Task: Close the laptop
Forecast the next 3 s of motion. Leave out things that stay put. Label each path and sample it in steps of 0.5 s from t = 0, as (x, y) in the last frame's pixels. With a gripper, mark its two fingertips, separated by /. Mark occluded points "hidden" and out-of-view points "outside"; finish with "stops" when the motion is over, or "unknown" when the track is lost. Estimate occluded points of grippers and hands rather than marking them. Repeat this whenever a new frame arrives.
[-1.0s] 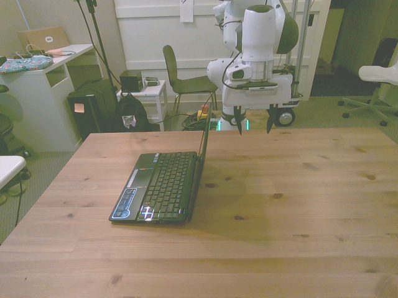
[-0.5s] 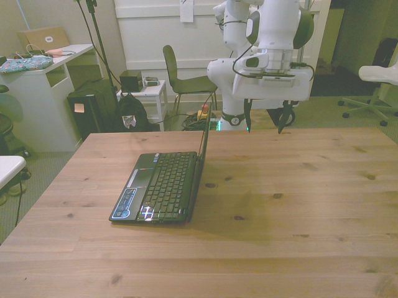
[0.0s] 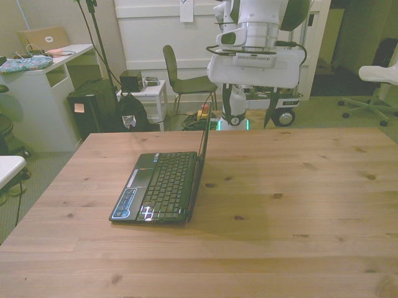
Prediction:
black laptop: (167, 178) (167, 178) (167, 178) (167, 178) (163, 178) (157, 177) (155, 186)
robot gripper: (229, 126)/(264, 129) (223, 132)/(255, 136) (224, 134)/(245, 137) (217, 136)/(224, 137) (184, 133)/(187, 133) (154, 146)/(157, 147) (152, 164)/(154, 165)

